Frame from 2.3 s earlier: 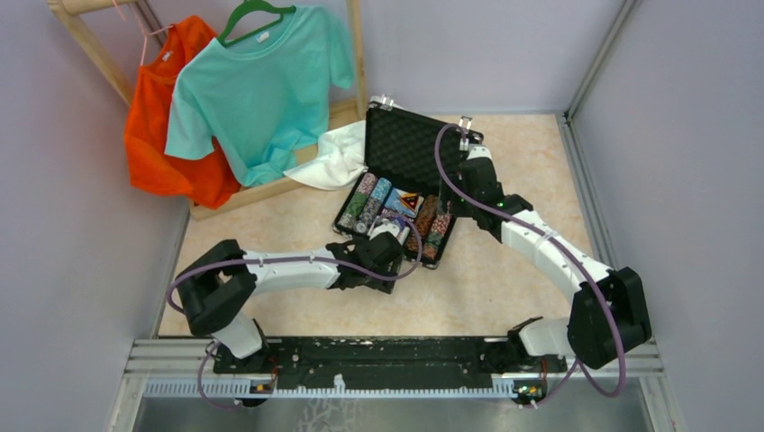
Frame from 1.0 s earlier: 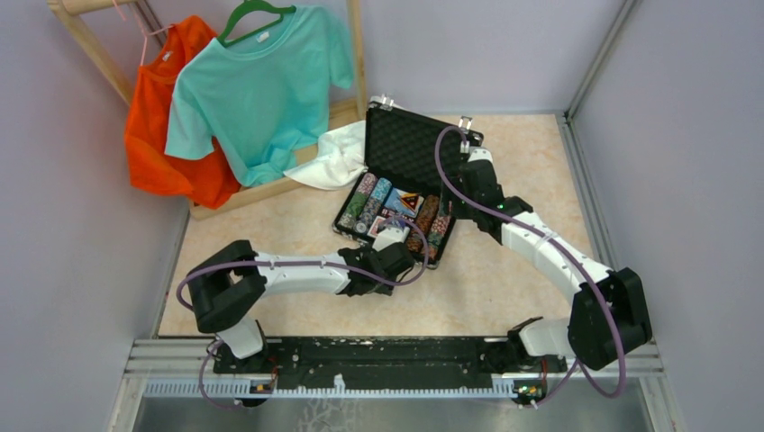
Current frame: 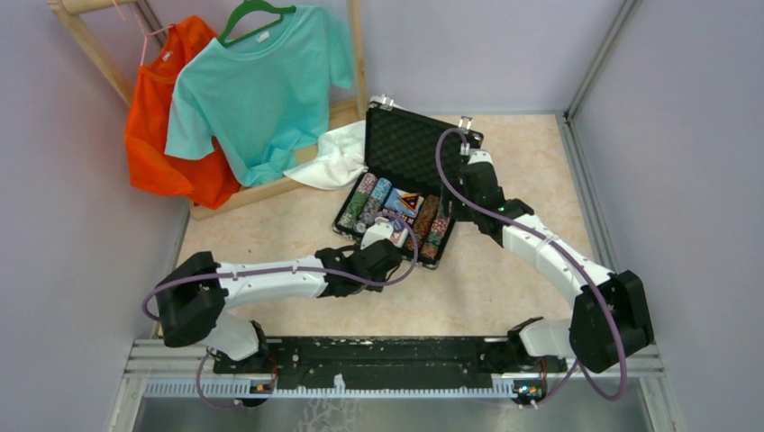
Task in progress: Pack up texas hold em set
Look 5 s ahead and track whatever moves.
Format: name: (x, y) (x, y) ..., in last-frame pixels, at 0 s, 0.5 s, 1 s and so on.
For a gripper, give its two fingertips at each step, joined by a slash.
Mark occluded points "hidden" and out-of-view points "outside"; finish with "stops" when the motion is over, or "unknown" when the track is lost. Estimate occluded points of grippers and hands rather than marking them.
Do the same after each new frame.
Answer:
robot's left gripper: (368, 272)/(381, 276) (362, 254)/(377, 258) (357, 245)/(372, 249) (366, 254)/(380, 260) (366, 255)/(381, 262) (339, 245)/(363, 249) (347, 262)/(372, 270) (353, 266)/(377, 276) stops
robot's right gripper: (441, 207)/(465, 207) (427, 212)/(450, 211) (403, 227)/(417, 225) (390, 228)/(401, 225) (379, 237)/(389, 234) (380, 247)/(393, 243) (416, 218)/(431, 217) (424, 216)/(439, 216) stops

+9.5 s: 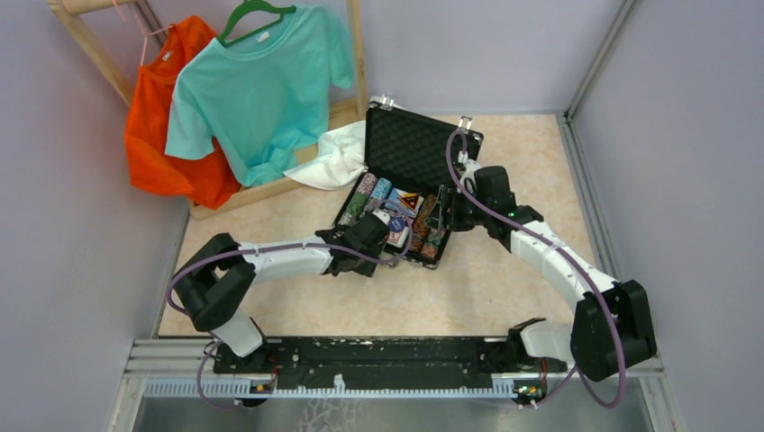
robot's left gripper: (361, 264)/(373, 268) (354, 270)/(366, 275) (356, 262)/(369, 268) (361, 253)/(374, 259) (363, 248)/(376, 254) (365, 245)/(379, 252) (368, 243)/(381, 249) (368, 242)/(382, 249) (352, 235)/(372, 242) (366, 246)/(384, 254) (366, 251)/(385, 258)
robot's right gripper: (425, 221)/(440, 221) (425, 222)/(440, 222) (422, 223)/(436, 223) (406, 221)/(418, 220) (391, 229)/(403, 229) (380, 233)/(391, 233) (376, 233)/(386, 233) (372, 237)/(381, 238) (379, 232)/(389, 231) (400, 215)/(411, 214) (413, 216)/(424, 216)

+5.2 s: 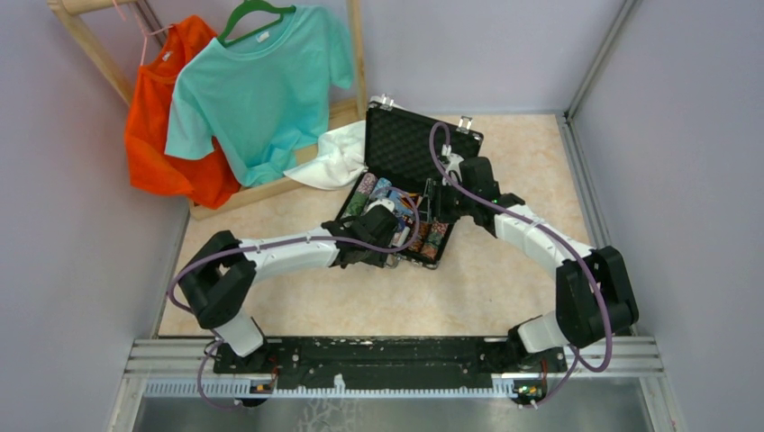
robot's left gripper: (363, 250)/(382, 256) (365, 251)/(384, 258) (367, 252)/(386, 258) (367, 250)/(385, 257) (368, 251)/(381, 255) (371, 250)/(383, 254) (369, 248)/(382, 252) (365, 242)/(378, 246) (356, 224)/(369, 228) (358, 218)/(371, 221) (354, 213)/(372, 218)

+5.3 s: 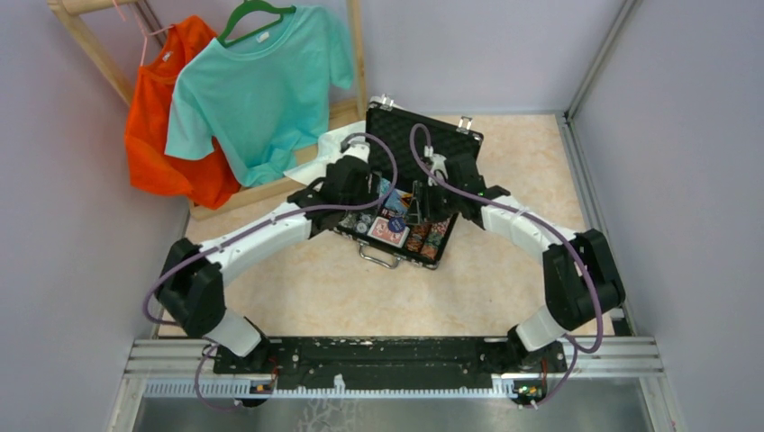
robot's left gripper: (346, 194)/(374, 198) (304, 213)/(332, 209) (307, 211)/(334, 206) (307, 211)/(335, 206) (306, 212)/(334, 208) stops
robot's right gripper: (403, 221)/(413, 219) (362, 220)/(362, 220) (352, 232)/(353, 232) (355, 232)/(356, 232) (361, 233)/(361, 233) (360, 233)/(360, 233) (357, 231)/(358, 231) (355, 229)/(355, 229) (365, 226)/(365, 226) (366, 221)/(366, 221) (357, 217)/(358, 217)

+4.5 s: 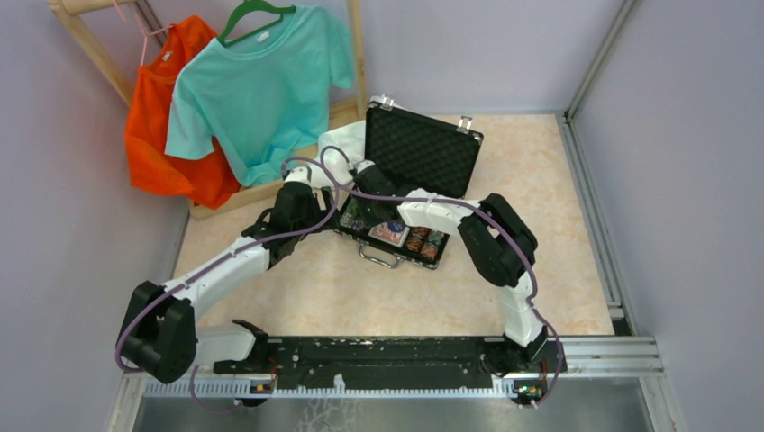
black poker case: (408, 184) (408, 184) (408, 184) (408, 184) (408, 184) (408, 184) (408, 184) (408, 184) (405, 188) (402, 198) (399, 208)
robot's right gripper: (366, 220)/(366, 220) (356, 218)/(357, 218) (347, 227)/(348, 227) (350, 229)/(350, 228) (355, 226)/(355, 225) (367, 224)/(367, 224) (398, 144)/(398, 144) (437, 97)/(438, 97) (425, 119)/(426, 119) (383, 159)/(385, 158) (399, 211)/(400, 211)

